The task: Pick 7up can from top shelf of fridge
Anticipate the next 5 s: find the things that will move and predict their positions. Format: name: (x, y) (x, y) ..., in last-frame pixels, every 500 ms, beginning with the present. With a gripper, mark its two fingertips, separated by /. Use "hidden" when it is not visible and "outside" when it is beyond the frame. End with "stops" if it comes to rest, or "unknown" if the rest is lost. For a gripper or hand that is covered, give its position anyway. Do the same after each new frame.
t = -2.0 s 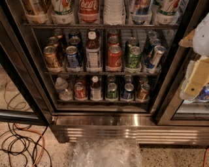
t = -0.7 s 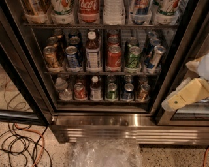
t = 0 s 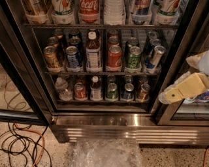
robot gripper with yellow fingers: (161, 99)/(187, 60) (149, 92)/(179, 54) (137, 83)/(169, 45) (124, 77)/(160, 43) (111, 71)/(151, 41) (91, 53)/(134, 25) (85, 46)/(130, 19) (72, 37)/(119, 14) (64, 30)/(107, 10) (59, 25)/(96, 7) (54, 19)/(84, 3)

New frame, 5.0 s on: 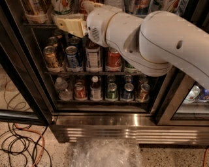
white and green 7up can: (62, 6) (61, 6) (59, 6) (61, 6) (61, 6) stops
robot gripper with yellow fingers: (54, 19)/(84, 3) (42, 13)/(71, 1) (35, 10)/(62, 1) (41, 13)/(70, 1) (41, 12)/(69, 1) (40, 12)/(69, 1) (40, 13)/(69, 1) (47, 12)/(73, 1) (46, 10)/(72, 1) (44, 8)/(69, 1) (45, 6)/(69, 1)

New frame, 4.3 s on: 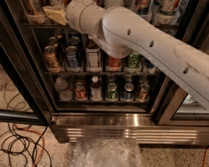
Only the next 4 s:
white and green 7up can: (60, 6) (60, 6) (59, 6) (59, 6) (59, 6) (58, 1) (58, 0) (61, 0) hidden
robot gripper with yellow fingers: (43, 8)/(69, 1) (44, 6)/(69, 1) (45, 5)/(69, 1) (46, 3)/(68, 1) (46, 3)/(68, 0) (43, 1)/(67, 0) (42, 0)/(67, 0) (46, 0)/(71, 0) (54, 0)/(80, 0)

